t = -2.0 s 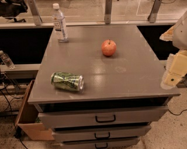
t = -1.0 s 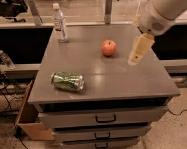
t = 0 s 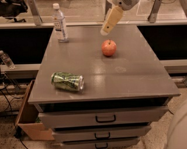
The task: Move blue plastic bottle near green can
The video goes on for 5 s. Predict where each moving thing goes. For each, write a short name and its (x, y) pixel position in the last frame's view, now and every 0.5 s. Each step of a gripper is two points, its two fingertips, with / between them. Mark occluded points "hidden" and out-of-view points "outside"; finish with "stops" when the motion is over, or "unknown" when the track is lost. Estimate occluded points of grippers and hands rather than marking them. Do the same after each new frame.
robot gripper: (103, 33)/(109, 1) (100, 33)/(106, 4) (91, 32)/(98, 10) (82, 30)/(88, 11) (72, 28)/(78, 12) (63, 26)/(68, 13) (56, 26)/(61, 15) (54, 28)/(59, 16) (52, 27)/(56, 17) (50, 24)/(54, 16) (48, 21)/(51, 16)

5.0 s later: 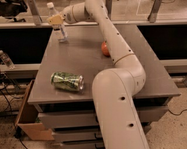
clear plastic bottle with white cap: (58, 24) (62, 20) (67, 16) (69, 23) (71, 31) (69, 33) (67, 40) (66, 44) (65, 47) (66, 51) (67, 55)
robot gripper: (48, 21)/(51, 16) (52, 16)/(55, 11) (56, 12)/(58, 6) (58, 20)/(60, 13) (59, 29)/(62, 21) (58, 31)/(60, 23) (56, 39)/(59, 30) (54, 44)/(57, 35) (54, 47)/(57, 38) (56, 51)/(58, 41) (58, 56)/(60, 45)

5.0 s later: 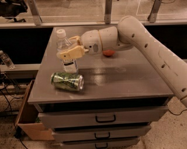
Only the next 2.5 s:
robot gripper: (58, 56)/(60, 45) (61, 59)/(62, 46) (67, 64)/(63, 44) (80, 48)/(78, 28) (93, 32)/(93, 12) (101, 21)/(103, 1)

